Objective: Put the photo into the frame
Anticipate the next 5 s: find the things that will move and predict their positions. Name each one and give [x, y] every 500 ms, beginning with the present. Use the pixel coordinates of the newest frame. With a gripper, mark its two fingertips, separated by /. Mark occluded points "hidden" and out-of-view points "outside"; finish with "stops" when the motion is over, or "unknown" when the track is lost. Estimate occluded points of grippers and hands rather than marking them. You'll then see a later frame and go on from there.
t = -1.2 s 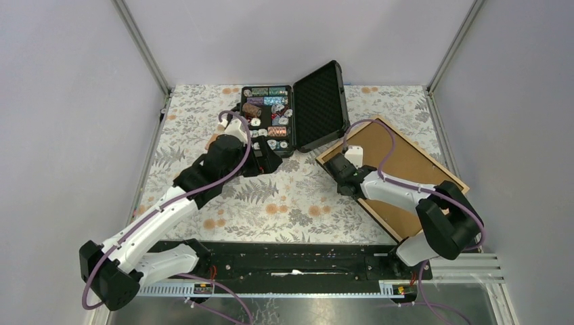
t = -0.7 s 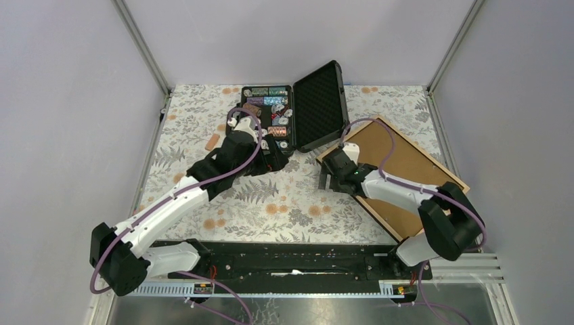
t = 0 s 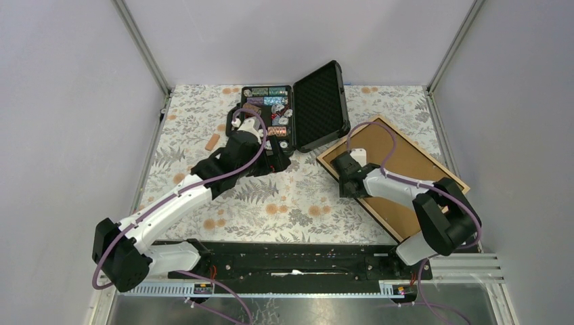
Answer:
picture frame with brown backing: [392, 176] [389, 172] [390, 173] [391, 175] [392, 175] [393, 175] [399, 166] [401, 162] [402, 161] [402, 155] [398, 151]
robot's left gripper: [266, 166]/[289, 161] [265, 163]/[288, 161] [261, 164]/[284, 164] [260, 166]/[283, 167] [258, 166]/[279, 169] [256, 166]/[278, 169] [257, 167]/[278, 170] stops
robot's right gripper: [348, 193]/[363, 193] [343, 182]/[350, 182] [350, 162]/[350, 162] [343, 178]/[359, 179] [349, 190]/[359, 189] [351, 190]/[356, 190] [355, 164]/[360, 165] [353, 162]/[360, 163] [363, 161]/[363, 161] [377, 127]/[377, 127] [377, 100]/[377, 100]

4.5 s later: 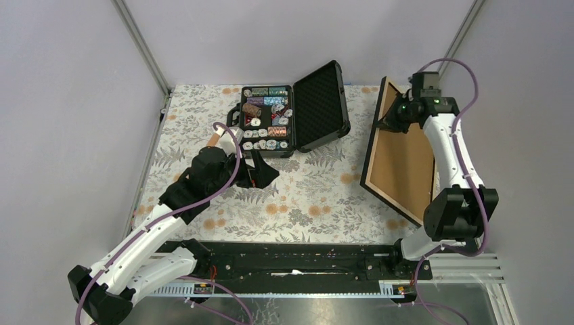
picture frame with brown backing: [402, 154] [397, 151] [393, 147] [389, 145] [389, 145] [390, 145] [391, 144] [403, 141] [398, 137] [376, 144] [368, 154]
robot's left gripper: [257, 170]/[278, 172] [258, 170]/[279, 172] [266, 170]/[285, 172] [288, 167]/[305, 164] [286, 170]/[302, 168] [282, 169]/[298, 168] [276, 169]/[292, 169] [275, 170]/[291, 170] [275, 170]/[291, 171] stops
robot's right gripper: [378, 126]/[378, 126] [377, 99]/[377, 99] [399, 100]/[399, 100] [364, 132]/[384, 142] [345, 143]/[373, 141] [361, 156]/[375, 148] [369, 157]/[374, 154] [382, 136]/[388, 135] [397, 120]/[402, 123] [405, 146]/[408, 150] [398, 171]/[405, 180]

